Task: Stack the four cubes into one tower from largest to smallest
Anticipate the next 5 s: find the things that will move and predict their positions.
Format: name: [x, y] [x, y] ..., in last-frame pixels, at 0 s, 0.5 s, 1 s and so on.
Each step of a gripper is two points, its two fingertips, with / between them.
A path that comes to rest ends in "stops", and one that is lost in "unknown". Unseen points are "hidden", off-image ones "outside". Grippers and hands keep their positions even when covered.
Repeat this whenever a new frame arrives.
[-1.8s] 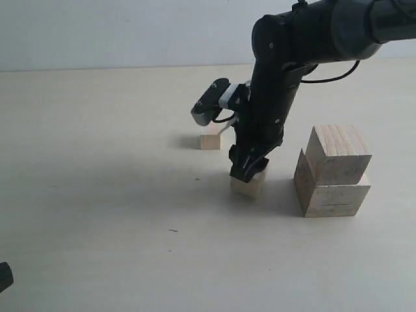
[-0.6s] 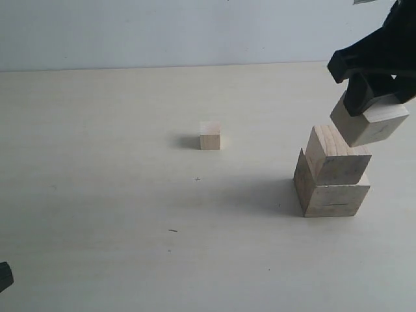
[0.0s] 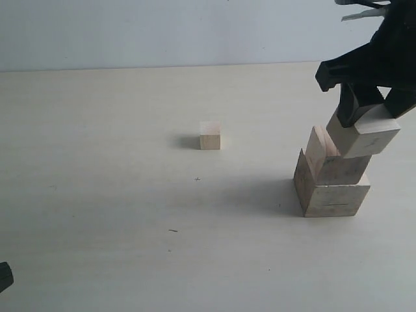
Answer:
medium-small wooden cube: [363, 131] [356, 133] [356, 124] [354, 130] [351, 124] [351, 127] [350, 129] [348, 130] stops
robot's right gripper: [343, 120]/[387, 113] [335, 121]/[380, 117] [334, 114]/[380, 110] [332, 122]/[375, 117] [329, 113]/[373, 108] [329, 120]/[373, 115] [329, 120]/[373, 115] [327, 121]/[371, 116] [321, 121]/[376, 116] [319, 90]/[374, 83] [347, 107]/[403, 98]

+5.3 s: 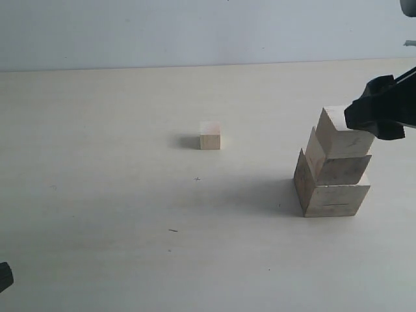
smallest wooden cube: [210, 136] [210, 136] [210, 136] [210, 136] [210, 136] [210, 136] [210, 136] [210, 136] [210, 136] [208, 136] [209, 64]
robot's right gripper: [349, 119]/[404, 109] [324, 62]/[378, 41] [220, 70]/[267, 43] [194, 108]/[235, 86] [181, 97]/[219, 78] [189, 125]/[227, 115] [190, 132]/[227, 126] [188, 128]/[224, 123] [191, 141]/[226, 135] [196, 141]/[220, 137] [193, 72]/[221, 68]

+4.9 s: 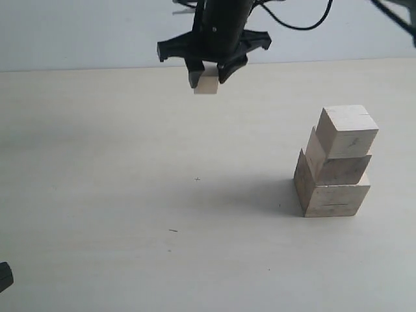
smallest wooden cube: [206, 81] [284, 75] [365, 87] [362, 93] [360, 98] [353, 103] [357, 102] [358, 101] [355, 101] [352, 103] [349, 105]
robot's right gripper: [191, 87]/[219, 83] [268, 43]/[306, 36] [347, 94]/[388, 85] [342, 106]/[383, 97] [343, 107]/[381, 96] [338, 112]/[375, 99] [336, 112]/[372, 98] [339, 109]/[373, 97] [342, 108]/[377, 96] [342, 110]/[376, 99] [336, 112]/[369, 101]

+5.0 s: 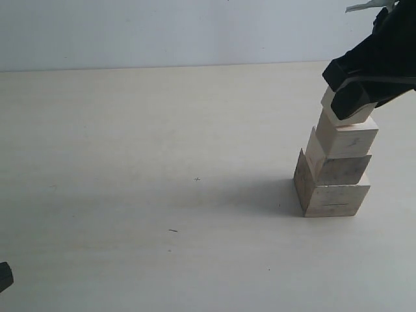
smallest wooden cube: [349, 105] [352, 108] [354, 108] [354, 108] [354, 108] [354, 108] [354, 108] [353, 107] [351, 107] [353, 104] [357, 99]
robot's right gripper: [336, 112]/[369, 101] [340, 114]/[372, 102] [340, 114]/[374, 103] [347, 111]/[382, 101] [340, 113]/[374, 103] [340, 114]/[374, 103] [338, 117]/[372, 106] [341, 114]/[374, 102] [337, 115]/[370, 104] [339, 111]/[372, 100] [343, 106]/[377, 96]

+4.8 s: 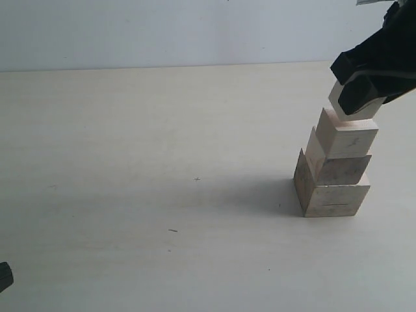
smallest wooden cube: [357, 99] [357, 99] [355, 101] [352, 105] stops
robot's right gripper: [343, 107]/[377, 98] [343, 106]/[377, 96] [342, 108]/[375, 98] [337, 114]/[370, 103] [337, 113]/[370, 103] [337, 113]/[371, 104] [337, 114]/[371, 104] [337, 114]/[371, 105] [336, 113]/[371, 104] [332, 114]/[374, 102] [329, 108]/[371, 96]

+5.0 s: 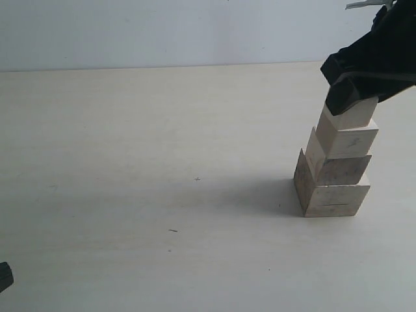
smallest wooden cube: [351, 108] [353, 108] [354, 108] [356, 107] [357, 106] [359, 103] [361, 97] [363, 97] [362, 98] [360, 100] [361, 102]
robot's right gripper: [329, 108]/[371, 96] [333, 111]/[374, 97] [329, 110]/[365, 100] [332, 108]/[365, 101] [336, 107]/[370, 101] [336, 105]/[370, 100] [338, 95]/[375, 94] [342, 94]/[379, 93] [339, 97]/[376, 96] stops

